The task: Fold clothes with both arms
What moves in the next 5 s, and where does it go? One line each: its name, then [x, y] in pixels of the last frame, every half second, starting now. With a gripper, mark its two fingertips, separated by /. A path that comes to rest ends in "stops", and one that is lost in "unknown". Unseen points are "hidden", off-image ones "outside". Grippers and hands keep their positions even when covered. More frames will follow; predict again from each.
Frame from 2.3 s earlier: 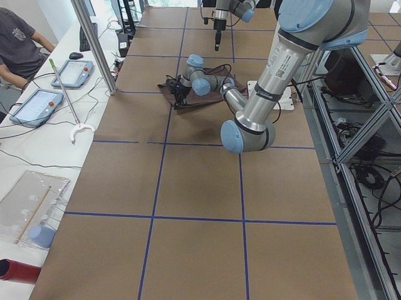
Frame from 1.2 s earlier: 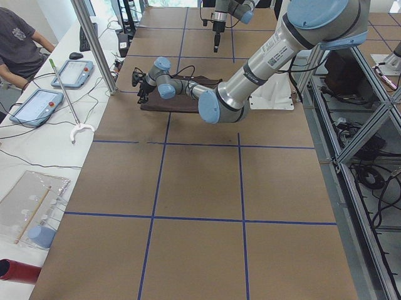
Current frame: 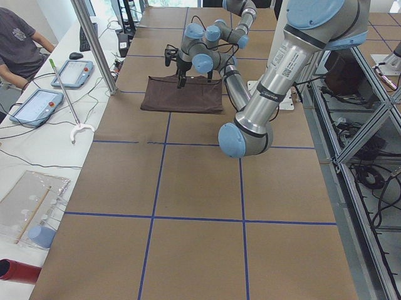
robot's right gripper: [209, 82]/[209, 74] [216, 86]/[216, 76] [218, 86]/[217, 76] [218, 85]/[217, 75] [216, 83]/[216, 73] [213, 79]/[213, 69] [210, 69]/[208, 59] [202, 77]/[200, 67] [202, 81]/[201, 72] stops

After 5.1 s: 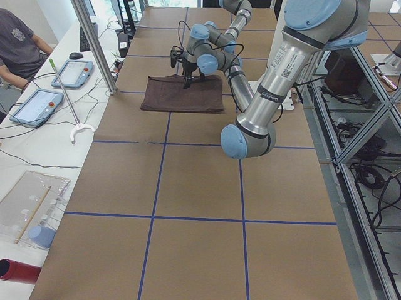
robot's left gripper: [184, 89]/[184, 76] [184, 87]/[184, 75] [192, 89]/[189, 77] [217, 98]/[212, 86] [227, 105]/[220, 95] [225, 106]/[219, 97] [225, 106]/[219, 98] [224, 106]/[219, 99] [223, 104]/[220, 101] [222, 103]/[221, 102] [221, 99]/[221, 99]
robot's right gripper: [202, 80]/[201, 70] [199, 74]/[199, 64] [198, 67]/[197, 59] [197, 59]/[197, 52] [198, 58]/[198, 51] [198, 58]/[198, 51] [198, 57]/[197, 51] [197, 57]/[197, 50] [197, 57]/[197, 50] [197, 57]/[197, 50] [200, 59]/[201, 52]

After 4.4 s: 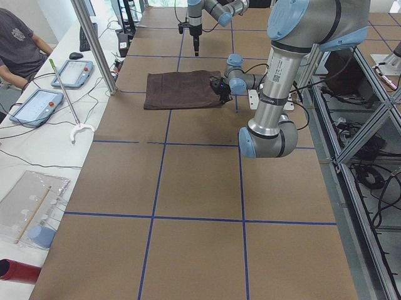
robot's right gripper: [197, 57]/[197, 50] [199, 58]/[200, 51] [206, 68]/[211, 62] [211, 75]/[218, 70] [213, 78]/[221, 73] [213, 80]/[221, 74] [213, 80]/[221, 74] [213, 80]/[221, 75] [214, 80]/[219, 77] [215, 80]/[218, 78] [214, 79]/[214, 79]

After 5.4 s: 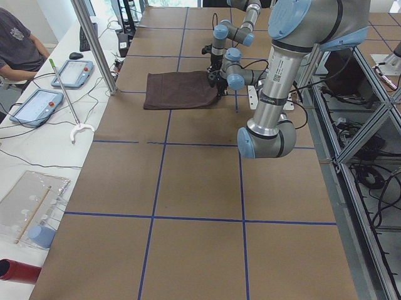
dark brown garment: [182, 90] [185, 90] [189, 90] [190, 91] [186, 91] [182, 92] [179, 92] [177, 92] stops
robot's left gripper: [218, 97]/[218, 96] [224, 94]/[224, 94] [231, 92]/[231, 91] [218, 86]/[218, 85] [190, 88]/[190, 88] [180, 92]/[179, 92] [152, 99]/[150, 96] [143, 105]/[138, 93] [154, 108]/[150, 94] [157, 111]/[154, 97] [157, 113]/[153, 98]
robot's right gripper: [214, 79]/[214, 78] [220, 78]/[220, 78] [227, 74]/[227, 74] [213, 69]/[213, 69] [192, 71]/[192, 71] [180, 74]/[181, 74] [162, 74]/[164, 74] [148, 66]/[158, 64] [152, 65]/[161, 61] [159, 75]/[165, 68] [164, 80]/[168, 71]

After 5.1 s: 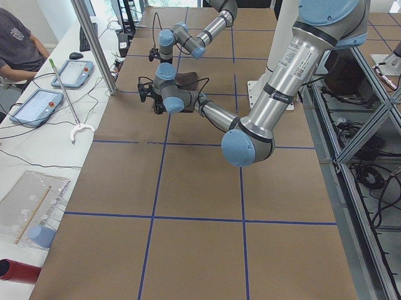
robot's left gripper: [157, 113]/[153, 98] [158, 112]/[155, 98] [158, 111]/[155, 96] [159, 109]/[156, 94] [160, 112]/[158, 96] [157, 136]/[158, 119] [144, 172]/[154, 154] [150, 196]/[160, 177] [163, 219]/[171, 198] [168, 224]/[176, 203] [168, 225]/[176, 203]
robot's right gripper: [165, 80]/[169, 70] [168, 81]/[169, 70] [168, 80]/[169, 69] [166, 75]/[166, 64] [162, 59]/[162, 49] [173, 30]/[173, 23] [188, 11]/[187, 6] [196, 4]/outside [201, 5]/[201, 0] [206, 5]/[206, 1] [206, 5]/[206, 1]

